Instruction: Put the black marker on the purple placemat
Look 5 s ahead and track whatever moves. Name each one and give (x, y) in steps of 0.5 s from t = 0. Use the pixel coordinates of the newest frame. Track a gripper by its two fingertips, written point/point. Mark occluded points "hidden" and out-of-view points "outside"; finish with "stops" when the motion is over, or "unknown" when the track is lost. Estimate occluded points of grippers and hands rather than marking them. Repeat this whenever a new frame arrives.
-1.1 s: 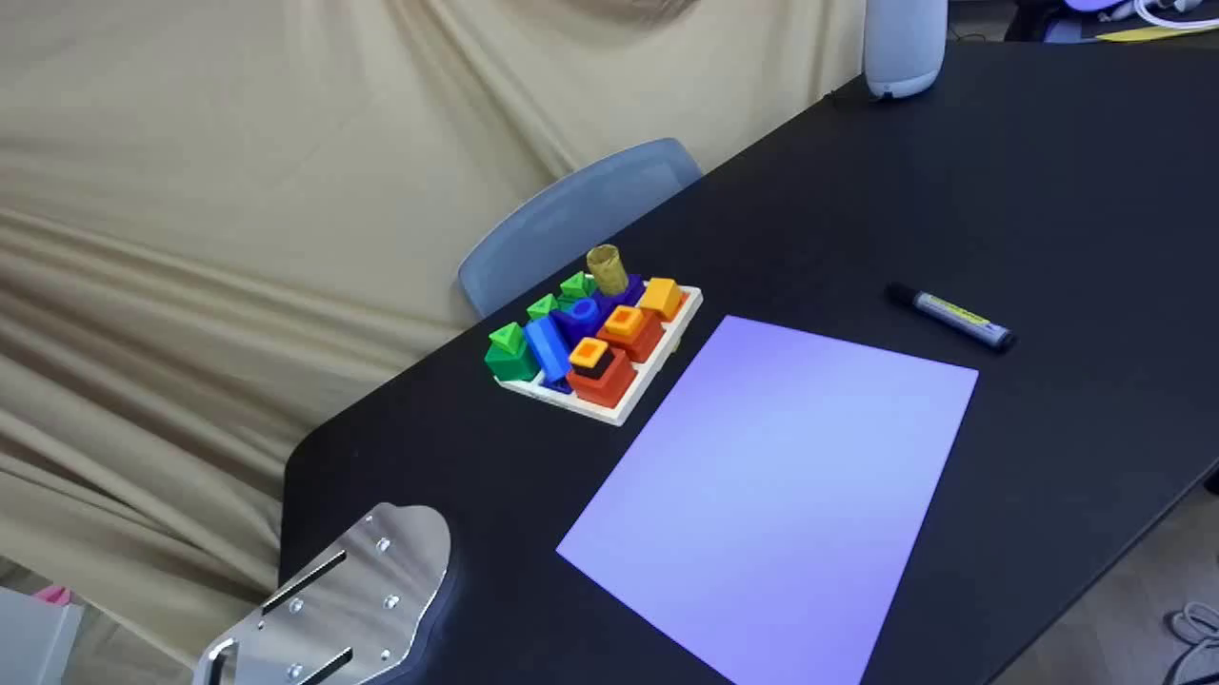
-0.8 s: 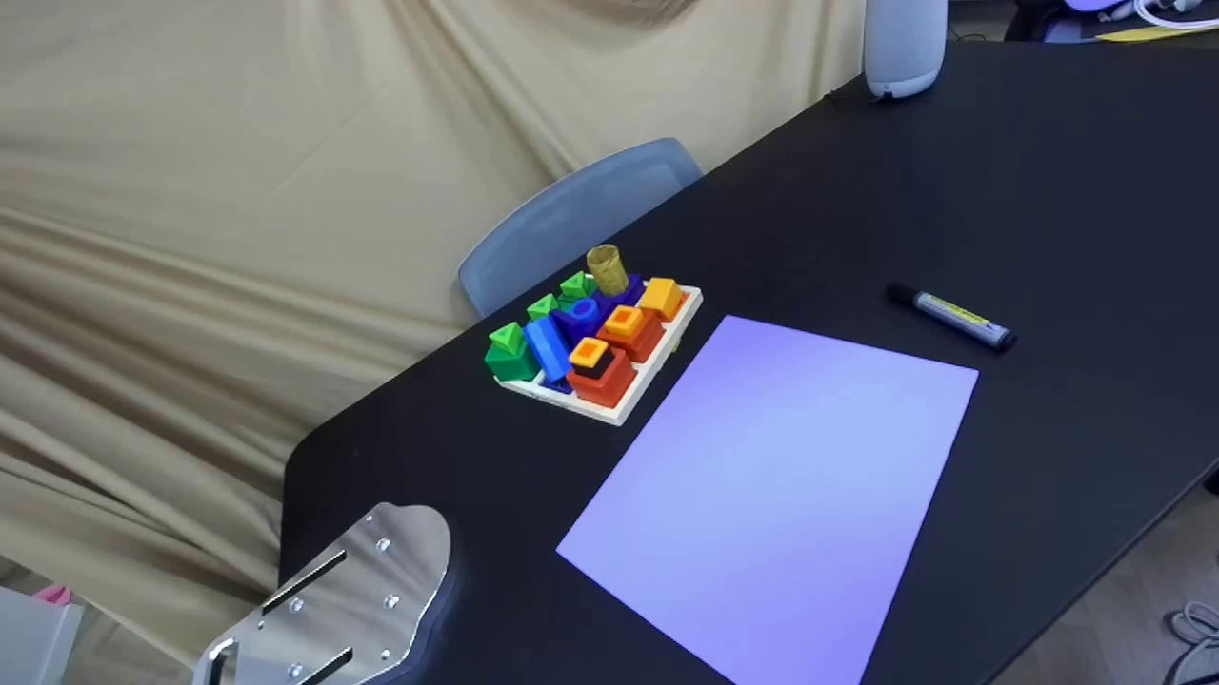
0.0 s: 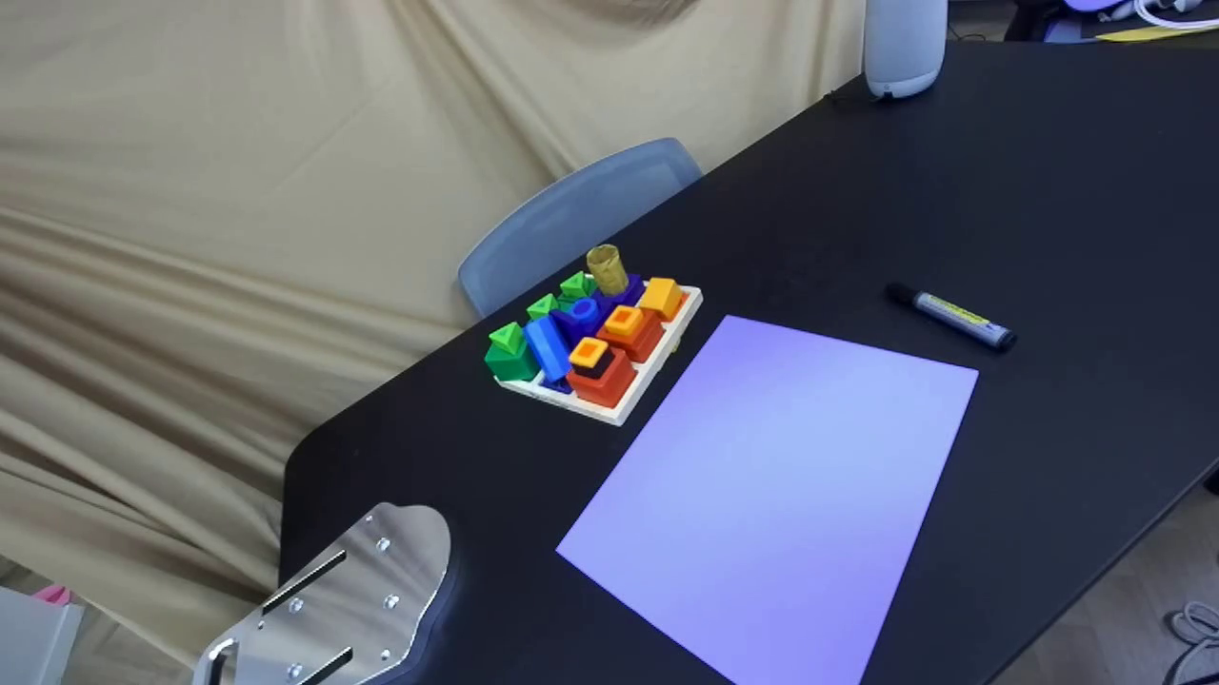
black robot gripper: outside outside outside (981, 44)/(1093, 0) (973, 137)/(1087, 75) (995, 240)/(1104, 180) (992, 267)/(1099, 210) (967, 301)/(1065, 248) (955, 328)/(1047, 279) (945, 331)/(1027, 288) (945, 331)/(992, 307)

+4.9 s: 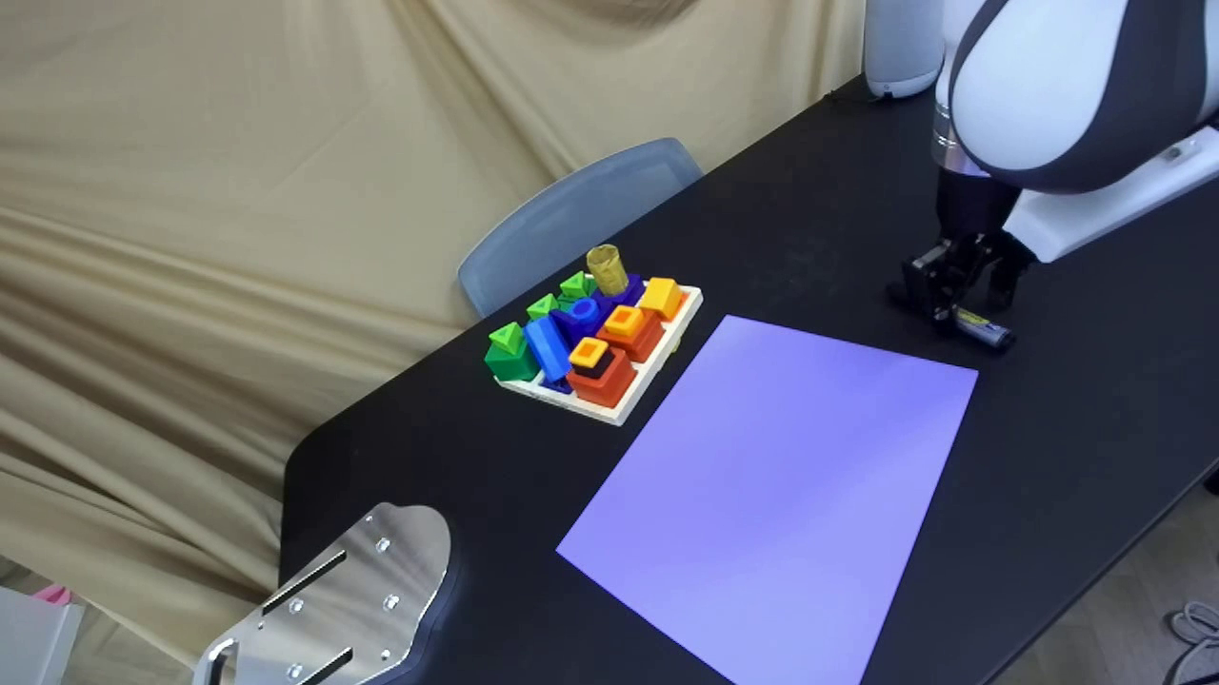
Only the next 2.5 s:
black marker: (950, 316) (949, 308) (915, 303) (846, 324) (817, 362) (841, 377)
black robot gripper: (945, 333)/(998, 306) (940, 321)/(959, 306) (908, 316)/(927, 301) (840, 339)/(857, 324) (809, 377)/(828, 362) (833, 393)/(852, 376)

